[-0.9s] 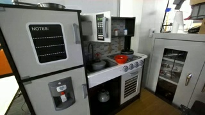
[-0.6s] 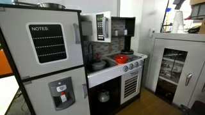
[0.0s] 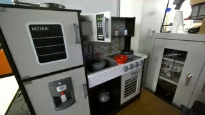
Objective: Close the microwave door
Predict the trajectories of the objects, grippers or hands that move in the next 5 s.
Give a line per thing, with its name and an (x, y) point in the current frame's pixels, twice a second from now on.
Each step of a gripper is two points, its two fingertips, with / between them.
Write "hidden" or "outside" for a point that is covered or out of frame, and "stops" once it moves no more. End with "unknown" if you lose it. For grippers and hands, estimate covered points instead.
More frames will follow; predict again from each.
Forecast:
gripper: (177, 9)/(176, 5) (174, 8)/(174, 4) (167, 6)/(168, 3) (156, 13)/(157, 13) (131, 16)/(131, 16) (112, 17)/(112, 17) (114, 16)/(114, 16) (114, 11)/(114, 11) (103, 8)/(103, 8) (96, 20)/(96, 20) (99, 27)/(99, 27)

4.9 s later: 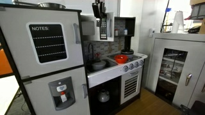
gripper: (99, 27)/(99, 27) (101, 27)/(100, 27) (104, 26)/(104, 26) (102, 28)/(102, 28) (99, 26)/(99, 26) (98, 25)/(98, 25) (97, 24)/(97, 24) (96, 24)/(96, 24) (97, 24)/(97, 24) (119, 15)/(119, 15) (149, 15)/(149, 15)

